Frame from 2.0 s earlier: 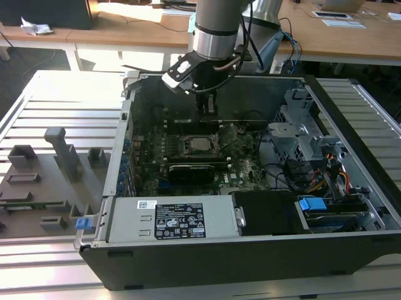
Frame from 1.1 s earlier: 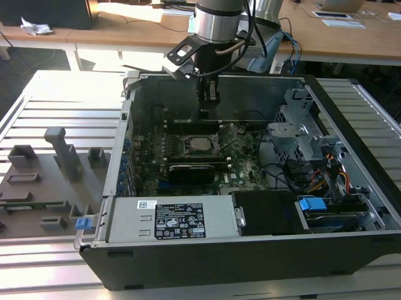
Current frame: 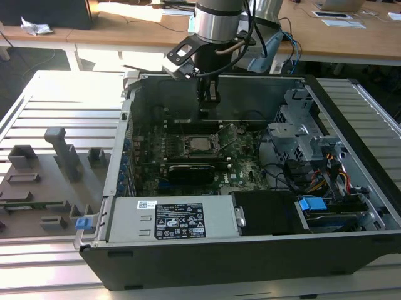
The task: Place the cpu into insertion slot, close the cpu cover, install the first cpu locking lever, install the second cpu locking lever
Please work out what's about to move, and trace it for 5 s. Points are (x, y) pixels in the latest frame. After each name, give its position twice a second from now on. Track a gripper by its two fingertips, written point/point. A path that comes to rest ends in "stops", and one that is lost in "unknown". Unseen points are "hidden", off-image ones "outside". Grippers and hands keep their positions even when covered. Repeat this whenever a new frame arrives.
gripper: (203, 118)/(203, 118) (210, 118)/(209, 118) (220, 118)/(220, 118) (229, 118)/(229, 118) (234, 118)/(234, 118) (240, 118)/(240, 118) (246, 118)/(246, 118) (248, 119)/(248, 119) (247, 122)/(247, 122) (247, 124)/(247, 124) (247, 126)/(247, 125)

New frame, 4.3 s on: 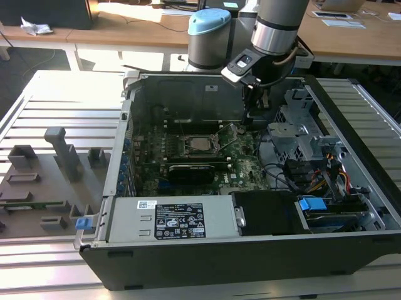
gripper: (247, 123)/(247, 123) (247, 125)/(247, 125) (248, 127)/(247, 127) (248, 129)/(247, 129) (248, 130)/(247, 130) (248, 132)/(248, 132) (248, 133)/(247, 133) (247, 133)/(247, 133) (244, 133)/(244, 133) (242, 133)/(241, 133) (239, 133)/(239, 133)

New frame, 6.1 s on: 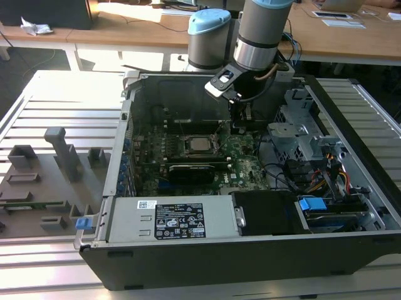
metal CPU cover: (222, 136) (219, 135) (218, 135) (217, 135) (216, 135) (215, 135) (215, 135) (214, 135) (209, 138) (201, 144) (201, 144)
gripper: (233, 133)/(233, 133) (231, 133)/(231, 133) (228, 133)/(228, 133) (227, 133)/(227, 133) (225, 133)/(225, 133) (224, 133)/(224, 133) (224, 133)/(224, 133) (223, 133)/(223, 133) (222, 133)/(222, 133) (220, 133)/(220, 133) (217, 135)/(217, 134)

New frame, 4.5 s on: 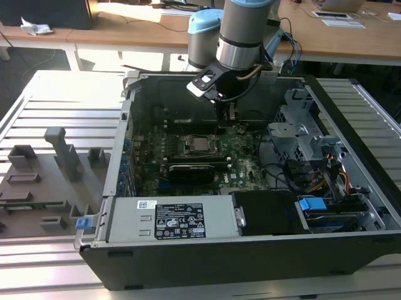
gripper: (220, 133)/(220, 133) (217, 135)/(217, 134) (208, 137)/(208, 137) (202, 139)/(202, 139) (197, 140)/(197, 140) (192, 141)/(192, 141) (189, 143)/(189, 143) (187, 144)/(187, 144) (187, 145)/(187, 145) (188, 145)/(188, 145) (190, 143)/(190, 143)

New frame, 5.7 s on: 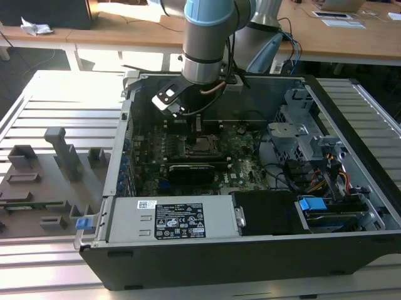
gripper: (192, 143)/(192, 143) (193, 145)/(192, 145) (195, 145)/(195, 145) (199, 146)/(199, 145) (204, 145)/(204, 145) (206, 145)/(206, 145) (206, 141)/(206, 141) (207, 136)/(207, 135) (208, 129)/(208, 128) (209, 121)/(209, 120) (209, 120)/(209, 119)

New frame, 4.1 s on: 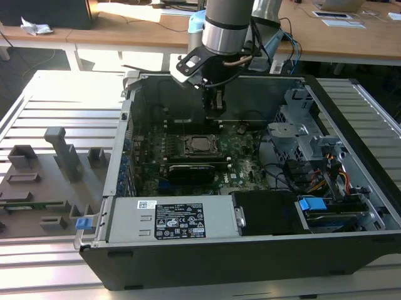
gripper: (208, 127)/(208, 127) (209, 120)/(209, 120) (209, 120)/(209, 119) (201, 120)/(201, 119) (197, 120)/(197, 119) stops

